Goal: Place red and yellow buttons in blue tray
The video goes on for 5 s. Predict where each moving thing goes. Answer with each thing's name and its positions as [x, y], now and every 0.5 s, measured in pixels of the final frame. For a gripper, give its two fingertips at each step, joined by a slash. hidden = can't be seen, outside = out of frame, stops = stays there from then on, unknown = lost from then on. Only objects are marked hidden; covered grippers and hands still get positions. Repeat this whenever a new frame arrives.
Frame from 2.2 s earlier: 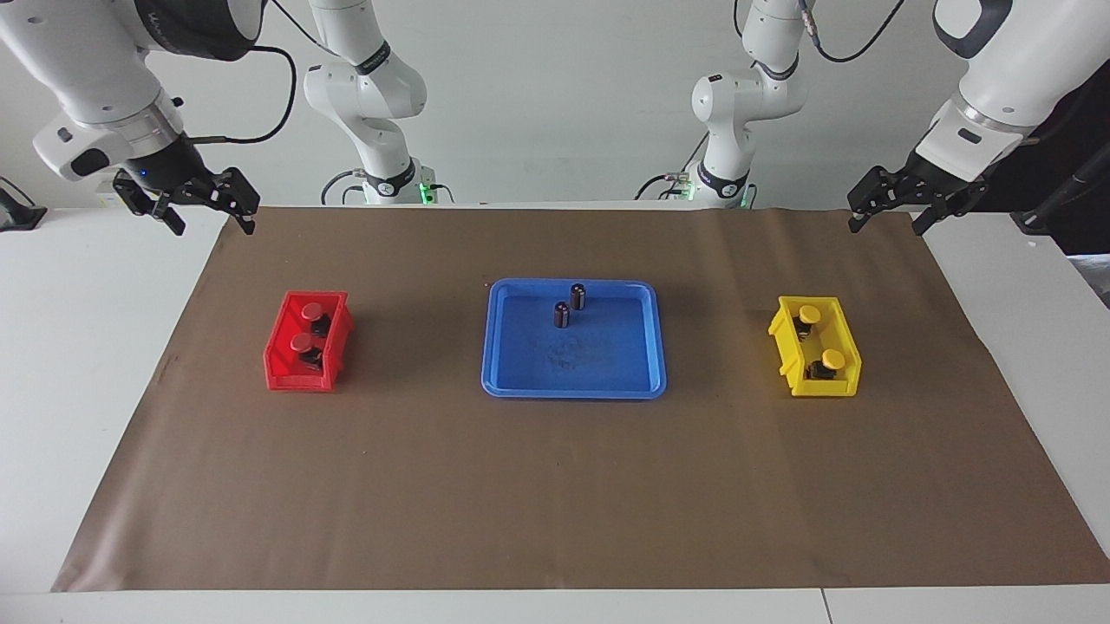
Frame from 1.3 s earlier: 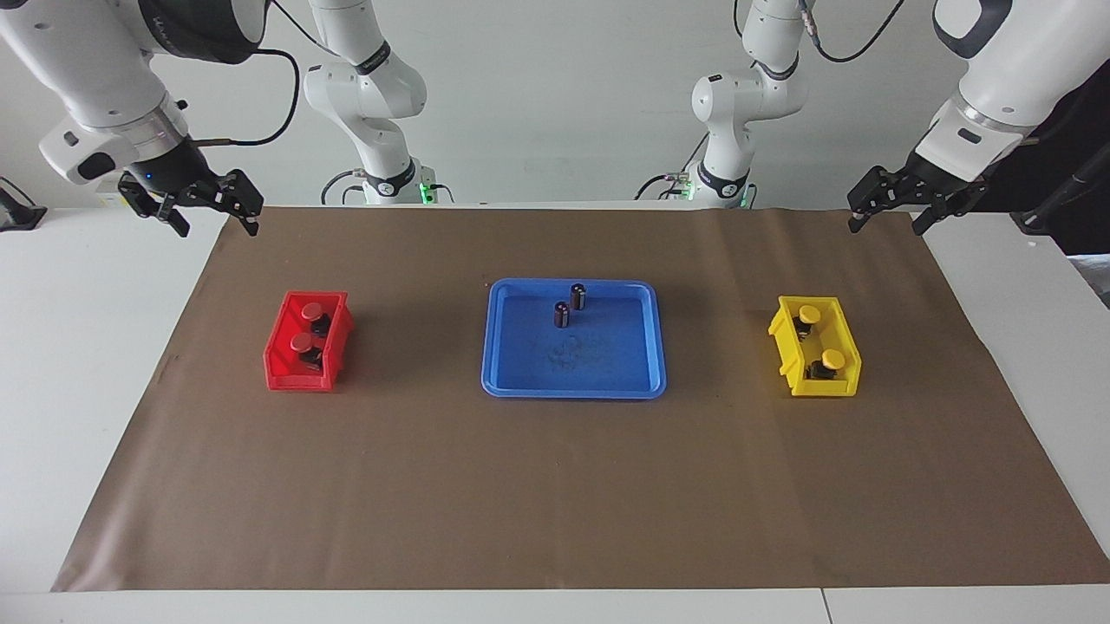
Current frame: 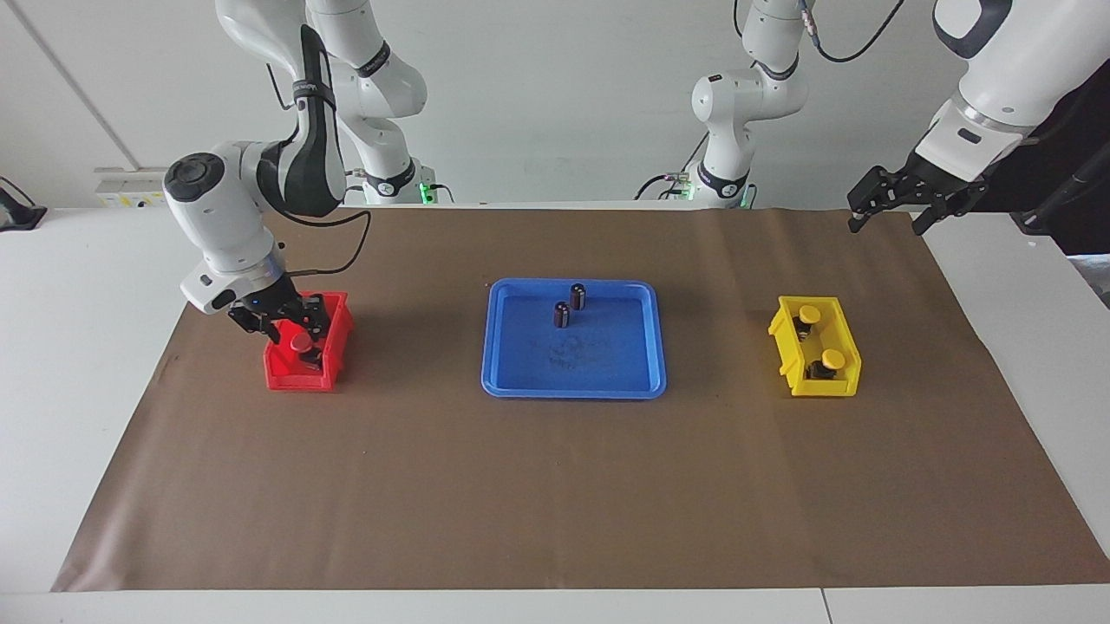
red push button: [305, 348] [305, 348] [305, 348] [307, 346] [305, 320] [399, 332] [492, 344] [564, 354] stops
yellow push button: [827, 364] [827, 364] [827, 364] [827, 364] [827, 364] [827, 364] [827, 364] [827, 364] [827, 364] [827, 363] [817, 343]
robot's left gripper: [857, 228]/[917, 230] [857, 228]/[917, 230] [857, 228]/[917, 230] [857, 228]/[917, 230] [855, 228]/[915, 230] [857, 265]/[913, 264] [819, 344]/[858, 343] [815, 364]/[848, 363] [818, 364]/[850, 362] [822, 367]/[842, 366] [815, 341]/[836, 338]
robot's right gripper: [279, 341]/[315, 339] [287, 345]/[321, 343] [289, 345]/[321, 344] [297, 345]/[319, 344] [288, 312]/[313, 309] [501, 325]/[525, 326] [550, 343]/[571, 344] [550, 348]/[578, 349] [469, 336]/[522, 341] [287, 281]/[341, 277] [286, 301]/[324, 297]

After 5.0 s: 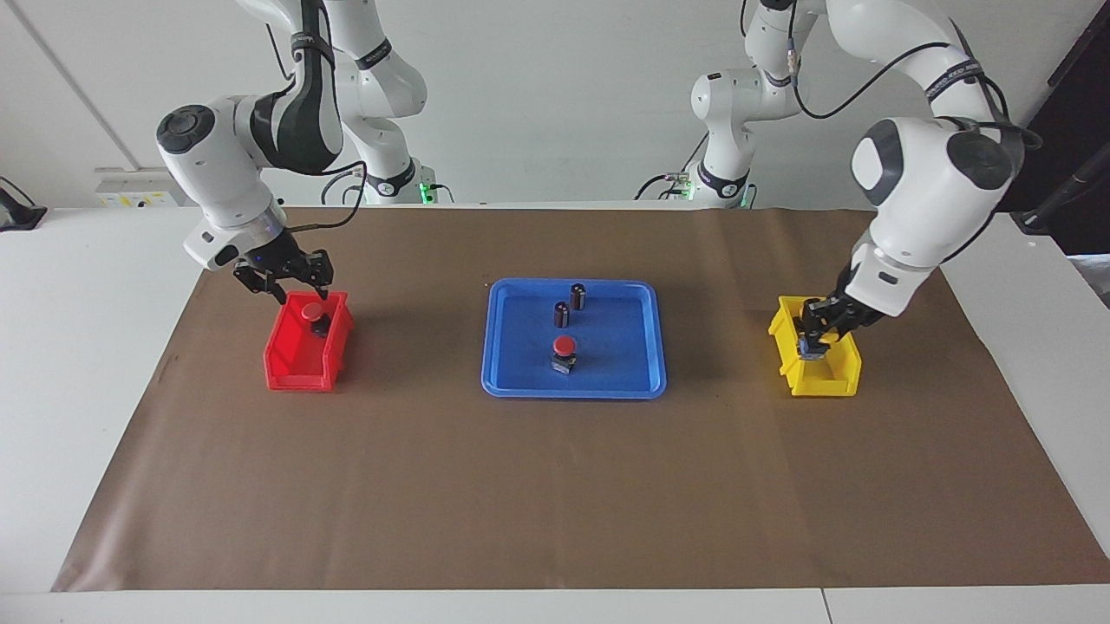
red push button: [316, 319] [316, 319] [316, 319] [316, 319] [312, 316] [337, 312] [454, 337] [502, 355] [510, 356] stops
yellow push button: [817, 343] [634, 333] [613, 342] stops
yellow push button: [807, 321] [807, 321] [807, 321] [807, 321] [807, 321] [807, 321] [807, 321] [807, 321] [807, 321] [811, 325] [777, 337]
robot's left gripper: [814, 341]/[835, 338] [623, 334]/[643, 330] [602, 354]/[621, 350] [599, 334]/[646, 323] [738, 312]/[792, 308] [820, 321]/[866, 317] [808, 328]/[844, 325] [805, 328]/[838, 325] [799, 324]/[831, 321] [803, 323]/[823, 321] [844, 329]/[866, 326]
robot's right gripper: [286, 302]/[324, 297] [283, 315]/[319, 311] [291, 319]/[324, 315] [296, 319]/[326, 315] [305, 320]/[325, 317] [288, 298]/[312, 294] [472, 335]/[494, 335] [492, 356]/[514, 356] [498, 352]/[526, 351] [425, 336]/[479, 340] [208, 225]/[269, 230]

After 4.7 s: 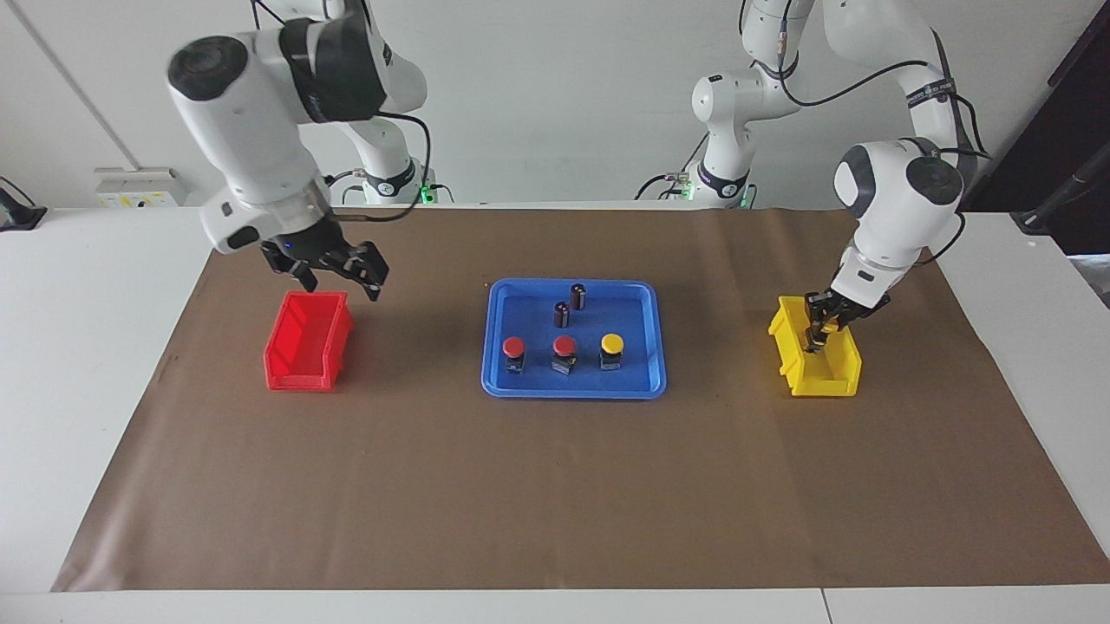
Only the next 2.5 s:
yellow push button: [820, 335] [738, 340] [653, 339] [647, 345] stops
robot's left gripper: [818, 331]/[838, 329] [783, 337]/[804, 332] [643, 336]/[663, 330] [639, 343]/[658, 337] [636, 350]/[678, 339] [696, 340]/[744, 327]
robot's right gripper: [314, 288]/[373, 296] [184, 216]/[245, 221] [203, 218]/[268, 223] stops

